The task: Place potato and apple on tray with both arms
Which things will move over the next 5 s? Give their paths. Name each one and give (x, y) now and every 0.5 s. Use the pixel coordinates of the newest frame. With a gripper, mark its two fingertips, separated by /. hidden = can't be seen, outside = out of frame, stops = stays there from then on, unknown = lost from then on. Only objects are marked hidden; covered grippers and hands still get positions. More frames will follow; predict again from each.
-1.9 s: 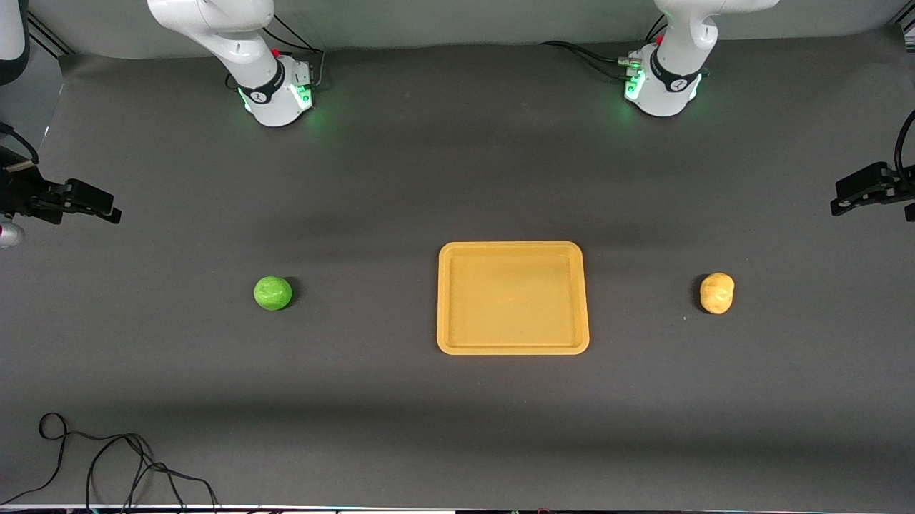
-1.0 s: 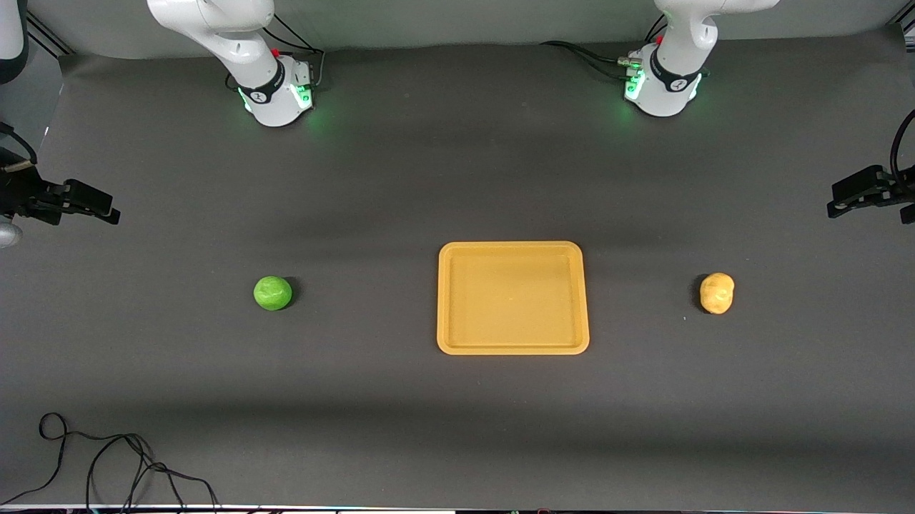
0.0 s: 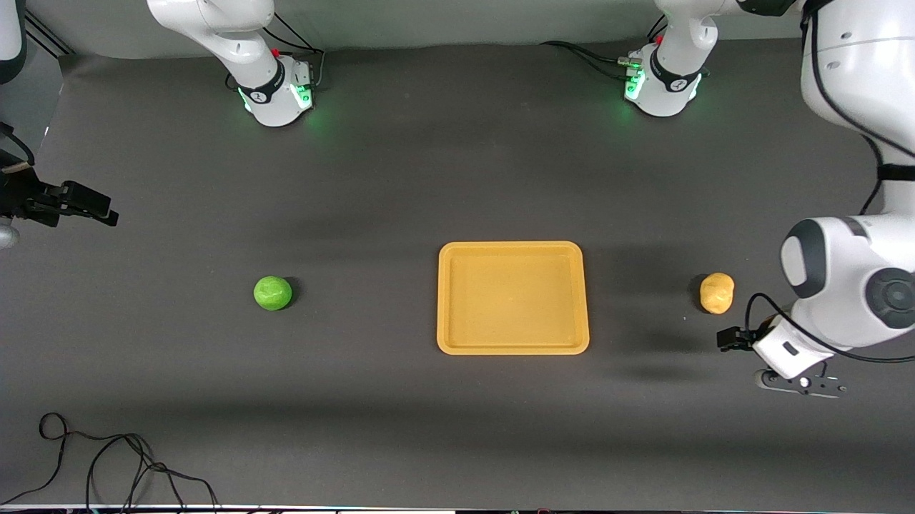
yellow potato: (716, 293) (716, 293) (716, 293) (716, 293) (716, 293) (705, 294) (645, 283) hidden hidden (546, 293) (546, 293)
robot's left gripper: (726, 348)/(773, 353) (711, 342)/(755, 347) (709, 325)/(750, 331) (705, 308)/(746, 314) (700, 301)/(737, 307) (691, 306)/(717, 310) (613, 293)/(641, 294) (558, 294)/(585, 291) (537, 304)/(562, 301) (535, 310)/(560, 307) (531, 310)/(568, 306)
robot's right gripper: (60, 221)/(114, 221) (59, 222)/(114, 222) (62, 226)/(116, 226) (63, 228)/(117, 228) (62, 229)/(116, 228) (63, 229)/(117, 229) (63, 229)/(117, 229) (63, 229)/(117, 229) (65, 231)/(119, 231) (97, 239)/(151, 239) (173, 251)/(224, 251)

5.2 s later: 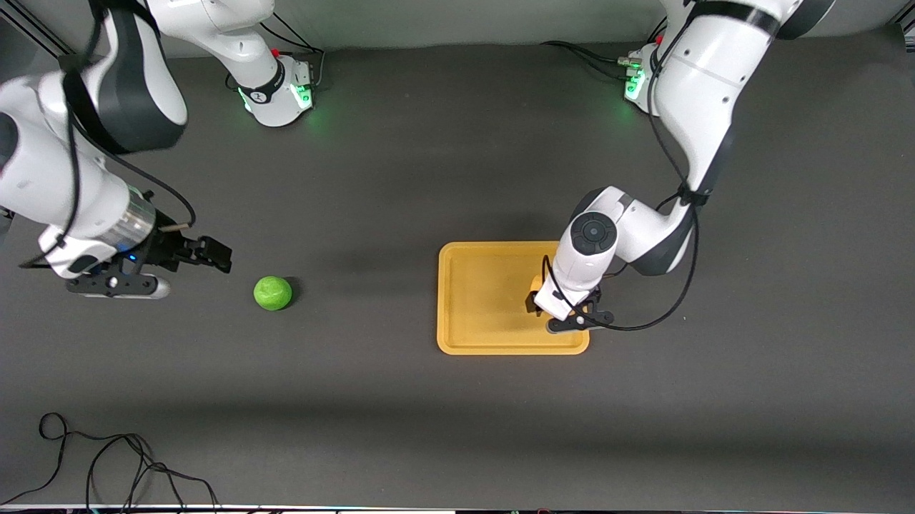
green apple: (273, 293) (273, 293) (273, 293) (272, 292) (265, 292) (239, 294) (285, 298) (416, 286) (485, 280) (491, 295) (492, 299)
robot's left gripper: (540, 313)/(578, 308) (606, 292)/(656, 289) (778, 270)/(837, 276) (842, 238)/(904, 242) (847, 234)/(907, 239) (851, 233)/(912, 237) (856, 233)/outside (846, 234)/(907, 238) (839, 234)/(898, 239) (829, 234)/(889, 240) (841, 233)/(902, 238)
robot's right gripper: (179, 267)/(227, 268) (227, 287)/(267, 288) (251, 295)/(287, 296) (254, 294)/(289, 295) (251, 293)/(281, 292) (206, 293)/(243, 292) (260, 302)/(302, 301) (399, 291)/(439, 294) (471, 284)/(506, 285) (473, 300)/(505, 300) (474, 303)/(506, 302)

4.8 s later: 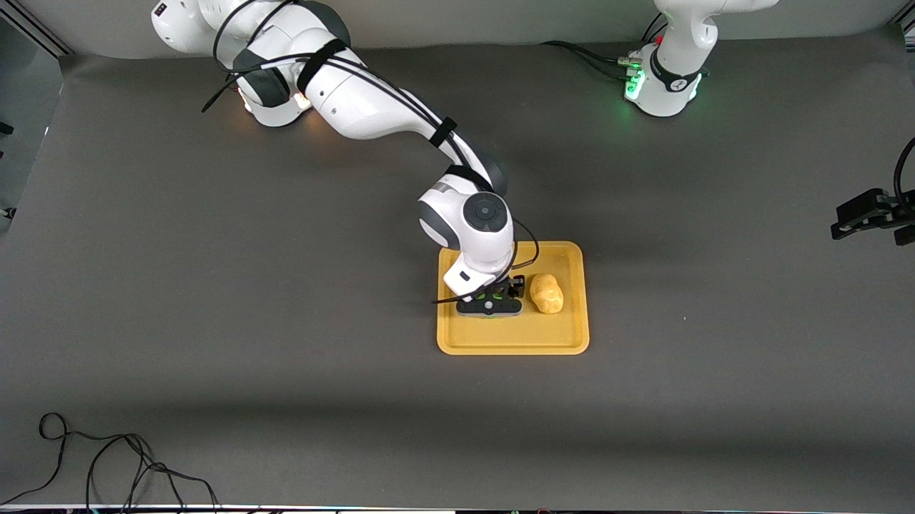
robot's right gripper: (474, 302)/(505, 301) (471, 302)/(509, 302) (468, 300)/(509, 300) (415, 300)/(462, 302) (309, 287)/(363, 287) (176, 254)/(233, 250) (89, 240)/(146, 239) (65, 227)/(122, 229) (65, 223)/(121, 226) (73, 222)/(126, 224) (78, 215)/(130, 217)

